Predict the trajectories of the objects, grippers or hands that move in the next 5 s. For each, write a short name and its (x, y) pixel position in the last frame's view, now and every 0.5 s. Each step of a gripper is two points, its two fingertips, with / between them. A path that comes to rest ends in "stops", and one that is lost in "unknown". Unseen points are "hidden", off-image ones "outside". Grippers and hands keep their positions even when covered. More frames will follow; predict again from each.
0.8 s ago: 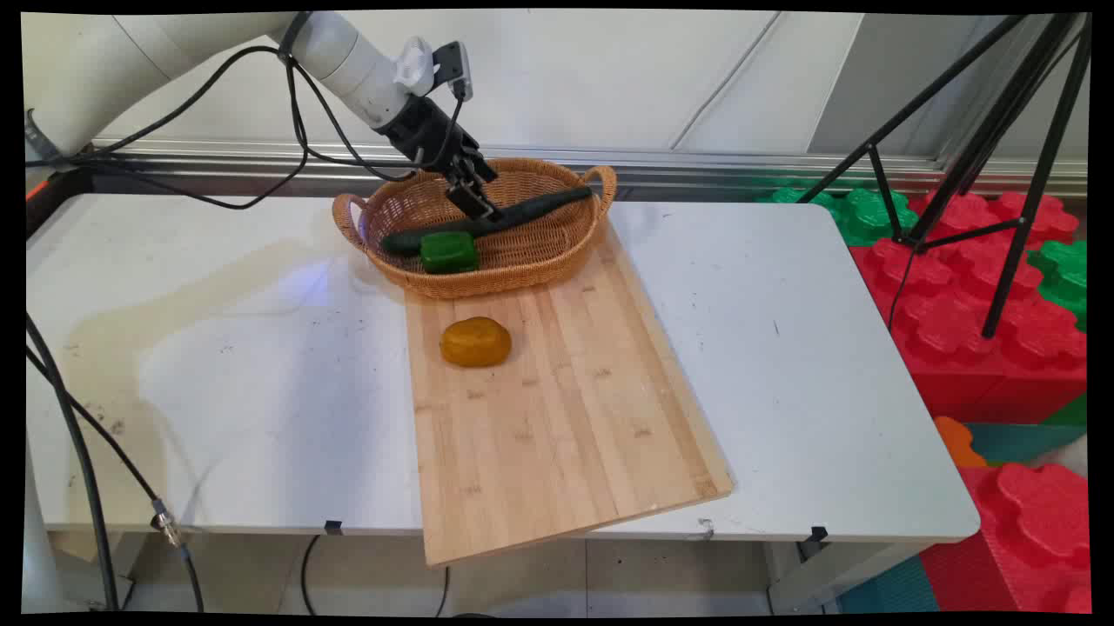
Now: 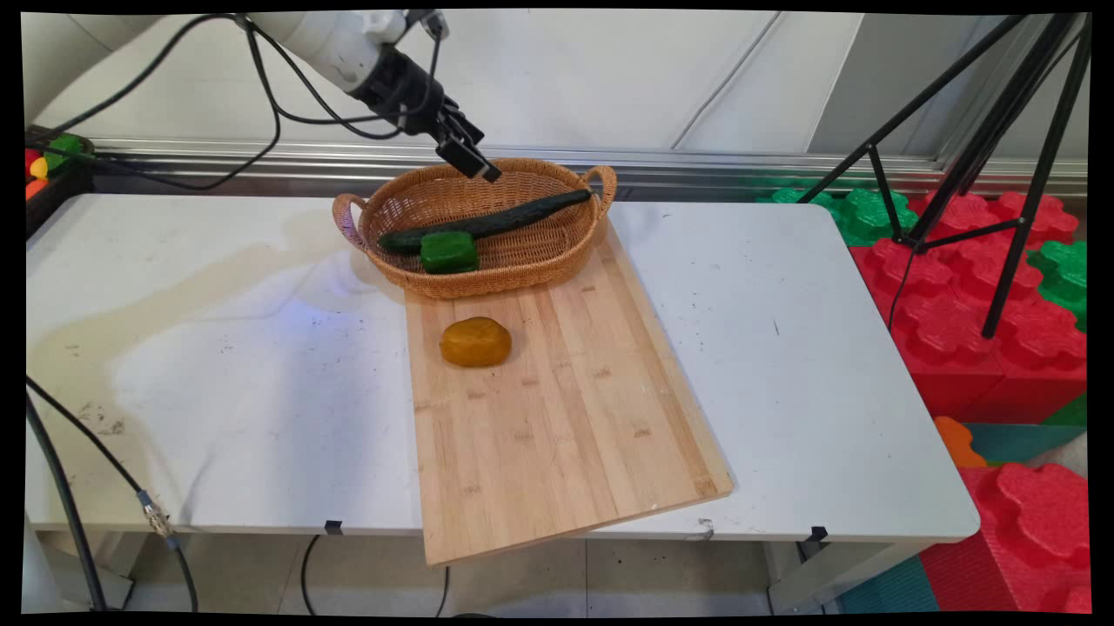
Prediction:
yellow-brown potato: (475, 343) (475, 343) (475, 343) (475, 343) (475, 343) (475, 343) (478, 346) (480, 350) (481, 337) (479, 297) (476, 251)
black robot gripper: (494, 176)/(480, 137) (480, 174)/(463, 137) (464, 198)/(449, 161) (450, 261)/(440, 217) (453, 315)/(443, 265) (466, 349)/(459, 297) (475, 359)/(469, 312) (484, 365)/(476, 323) (488, 352)/(479, 314) (487, 312)/(476, 273) (486, 264)/(473, 227)

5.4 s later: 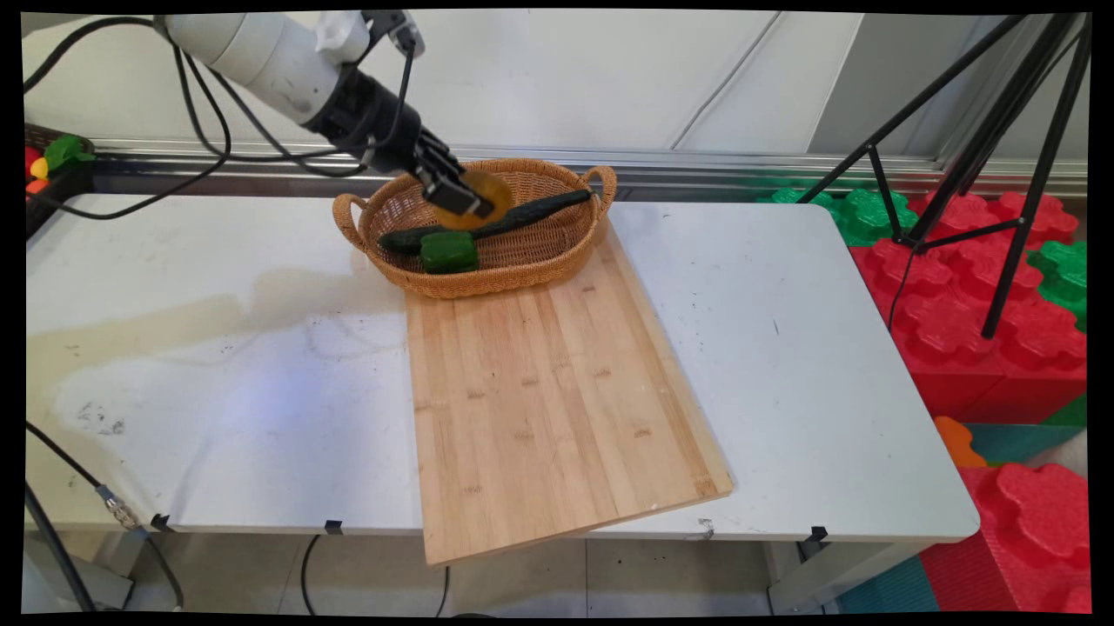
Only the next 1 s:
yellow-brown potato: (473, 200) (486, 177) (512, 198)
black robot gripper: (486, 210)/(470, 177) (500, 184)/(484, 156) (524, 205)/(508, 178)

